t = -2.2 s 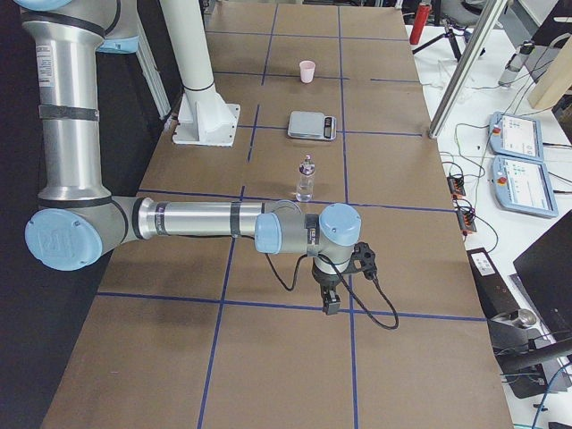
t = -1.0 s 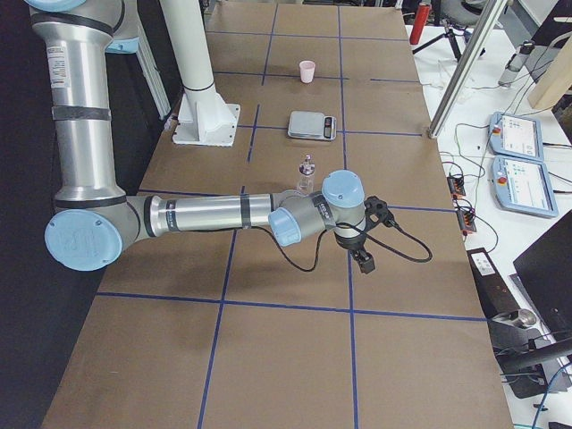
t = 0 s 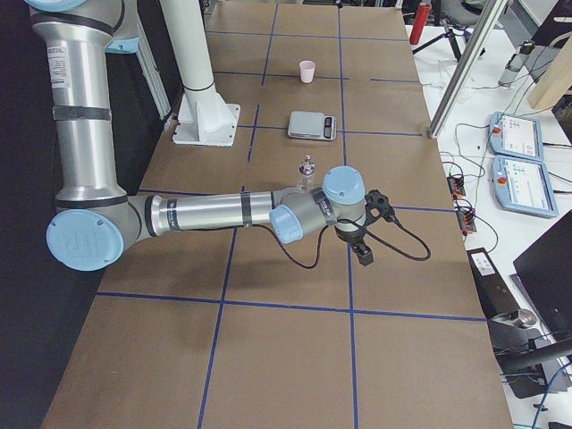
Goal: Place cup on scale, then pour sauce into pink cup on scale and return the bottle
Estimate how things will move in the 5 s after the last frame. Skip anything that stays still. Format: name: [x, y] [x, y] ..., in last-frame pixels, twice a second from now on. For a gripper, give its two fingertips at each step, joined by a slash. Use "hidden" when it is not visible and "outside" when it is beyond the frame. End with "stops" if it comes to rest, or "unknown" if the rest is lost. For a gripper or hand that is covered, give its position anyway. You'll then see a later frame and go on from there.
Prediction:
pink cup: [307, 72] [307, 72] [307, 72] [307, 72] [307, 71] [308, 70] [310, 73] [313, 87] [315, 99] [313, 104] [311, 109]
left gripper: [341, 8]/[341, 6] [331, 26]/[331, 24] [321, 45]/[321, 42] [311, 63]/[311, 60] [311, 63]/[311, 61] [310, 63]/[310, 61] [311, 66]/[311, 64] [314, 80]/[314, 78] [315, 91]/[315, 89] [313, 96]/[313, 94] [311, 101]/[311, 99]

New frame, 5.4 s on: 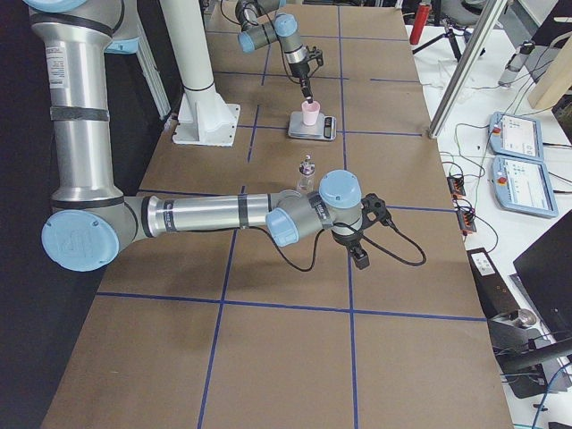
left gripper: [310, 105]/[310, 102] [321, 68]/[321, 66] [332, 32]/[332, 30] outside outside outside outside outside outside outside outside
right gripper: [364, 268]/[364, 265] [347, 226]/[348, 223] [331, 184]/[333, 181] [309, 152]/[312, 150] [288, 149]/[293, 147] [278, 169]/[284, 166] [282, 178]/[287, 170] [286, 188]/[290, 174] [290, 197]/[293, 177] [295, 195]/[298, 175] [301, 194]/[302, 172]

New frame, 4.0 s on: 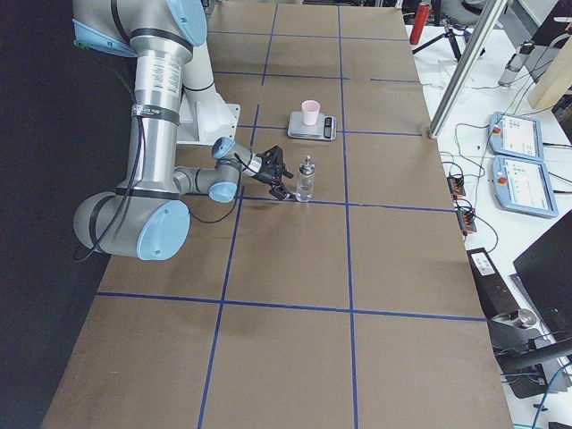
clear glass sauce bottle: [306, 181] [306, 181] [306, 181] [306, 180] [307, 178] [308, 177] [312, 168] [318, 153] [320, 138] [322, 123] [324, 116]
right gripper: [290, 198]/[293, 177] [295, 196]/[297, 175] [301, 194]/[302, 172] [306, 192]/[306, 171] [309, 190]/[308, 170] [312, 188]/[311, 170] [318, 179]/[316, 163] [325, 163]/[321, 150] [327, 145]/[320, 135] [329, 126]/[320, 119] [332, 116]/[321, 112]

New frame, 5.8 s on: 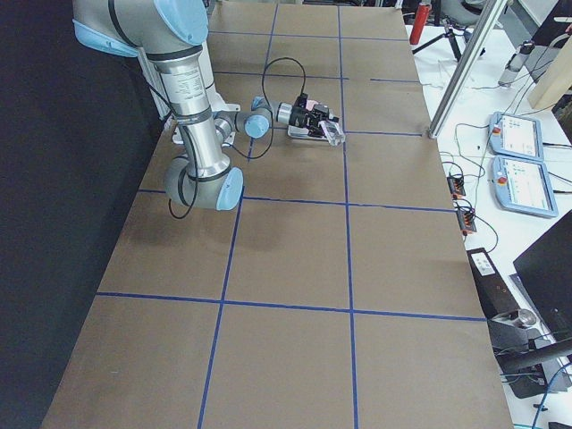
clear glass sauce bottle: [329, 127] [328, 124] [328, 122] [327, 120] [327, 120] [327, 120] [326, 118] [325, 115] [322, 113] [317, 110] [314, 129]
right gripper: [338, 120]/[324, 122] [337, 116]/[323, 121] [335, 112]/[322, 120] [334, 109]/[322, 120] [334, 109]/[322, 120] [334, 109]/[322, 120] [334, 110]/[321, 117] [333, 111]/[320, 113] [330, 113]/[318, 110] [321, 119]/[316, 109] [318, 139]/[316, 127]

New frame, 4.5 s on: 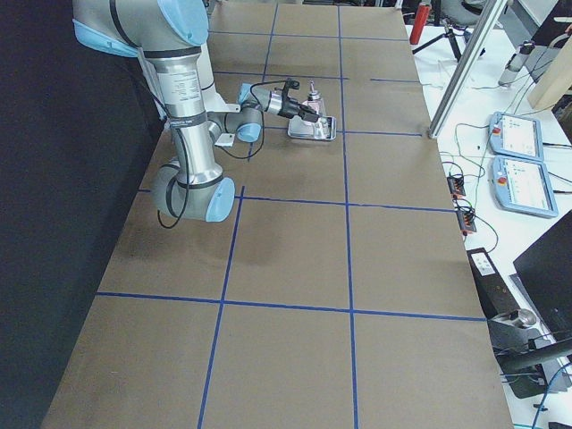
clear glass sauce bottle: [316, 110] [314, 130] [311, 150] [310, 163] [308, 170] [307, 176] stops
right gripper: [320, 119]/[316, 109] [318, 140]/[316, 128] [316, 162]/[315, 147] [315, 175]/[314, 160] [313, 182]/[312, 166] [312, 188]/[311, 172] [310, 188]/[310, 172] [309, 188]/[309, 172] stops

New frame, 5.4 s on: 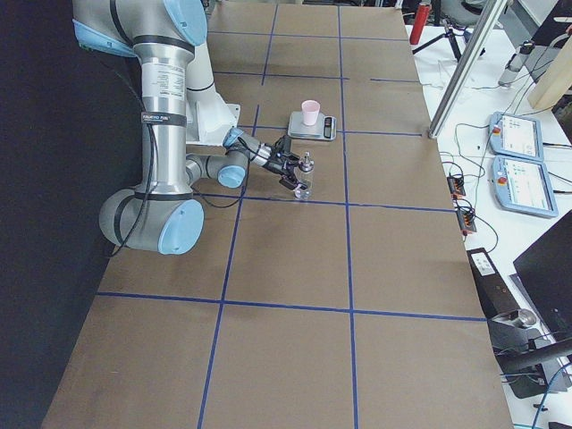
right gripper: [306, 189]/[307, 166] [296, 186]/[297, 166] [288, 175]/[289, 155] [280, 159]/[281, 139] [286, 144]/[287, 127] [310, 131]/[313, 121] [338, 145]/[341, 140] [355, 206]/[357, 202] [347, 274]/[350, 269] [329, 298]/[330, 294] [318, 312]/[318, 308]

